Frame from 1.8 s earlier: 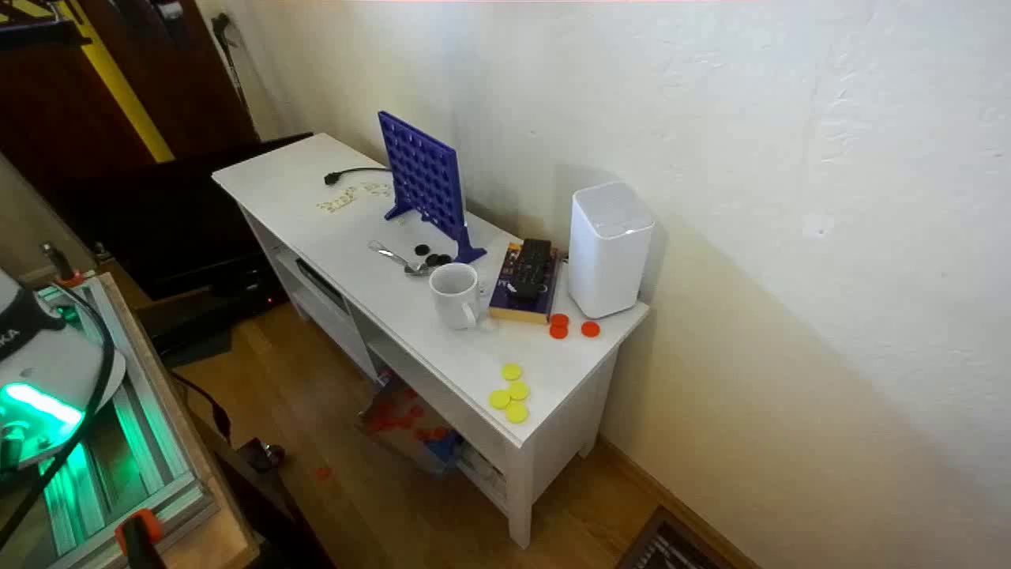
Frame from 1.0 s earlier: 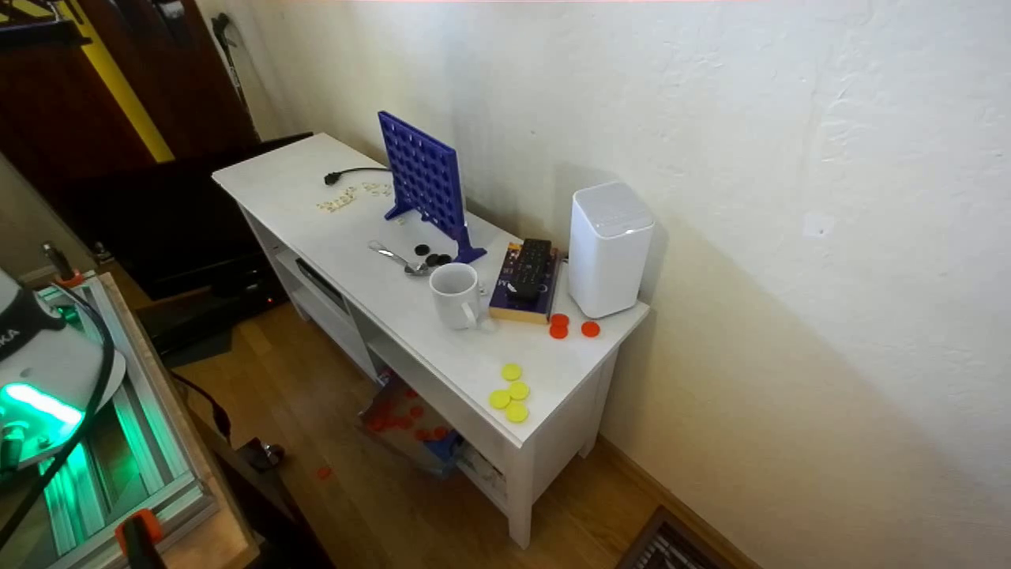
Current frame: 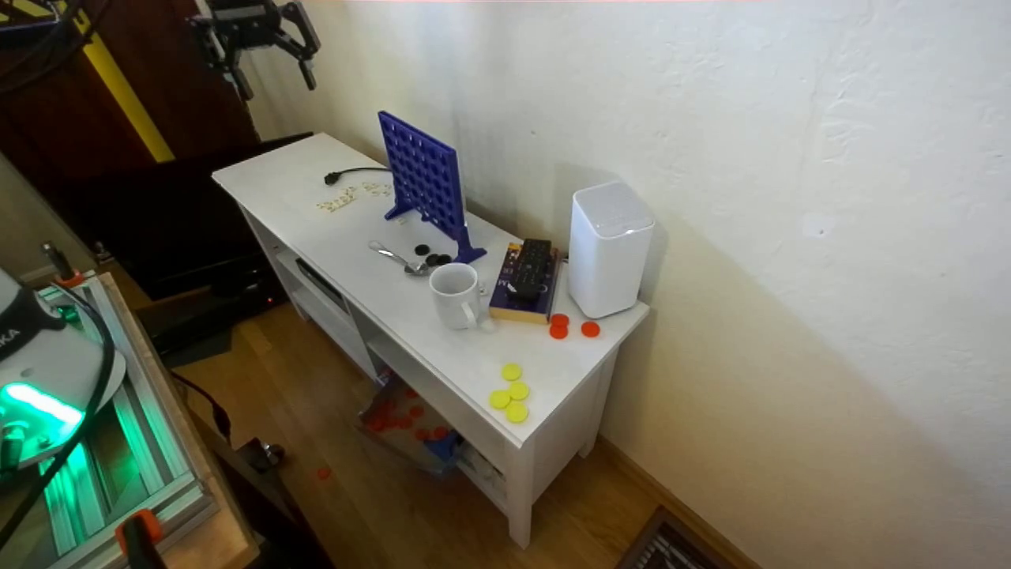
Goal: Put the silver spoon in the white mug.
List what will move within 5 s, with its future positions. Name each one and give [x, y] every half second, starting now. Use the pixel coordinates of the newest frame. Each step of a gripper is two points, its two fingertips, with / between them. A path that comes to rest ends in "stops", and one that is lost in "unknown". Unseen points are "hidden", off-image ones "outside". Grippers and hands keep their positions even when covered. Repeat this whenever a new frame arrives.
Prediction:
gripper: [313, 87]/[256, 97] [356, 137]/[304, 152] [370, 158]/[323, 174] [379, 166]/[333, 183] [387, 207]/[344, 224] [388, 235]/[347, 250] [395, 231]/[356, 244] [399, 239]/[363, 249] [399, 248]/[368, 256] [394, 254]/[373, 260] [393, 255]/[378, 259]

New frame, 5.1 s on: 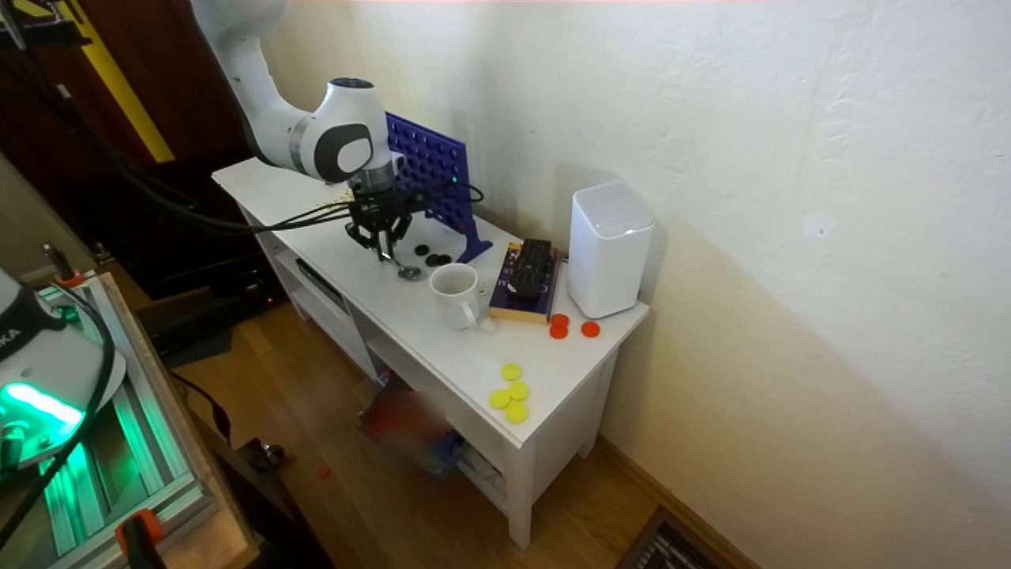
silver spoon: [397, 262] [388, 265] [386, 239] [384, 210] [394, 206] [407, 209] [420, 211] [438, 220] [447, 235] [451, 254] [455, 273]
gripper: [390, 256]/[381, 258] [383, 257]/[377, 259] [366, 233]/[361, 235] [373, 194]/[367, 197] [382, 187]/[375, 189] [386, 190]/[380, 192] [414, 182]/[407, 183] [437, 185]/[429, 185] [447, 186]/[440, 186] [452, 210]/[445, 210] [458, 224]/[451, 224]

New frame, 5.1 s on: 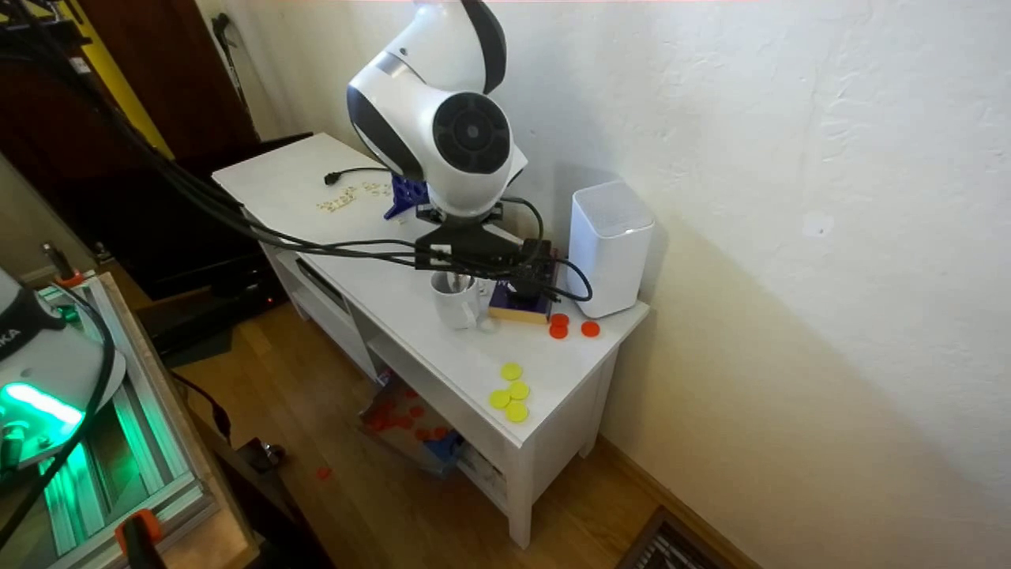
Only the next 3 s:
gripper: [460, 228]/[452, 228] [461, 242]/[454, 242] [463, 254]/[456, 253] [462, 260]/[455, 259] [472, 261]/[448, 257] [486, 262]/[438, 252] [454, 240]/[408, 229]

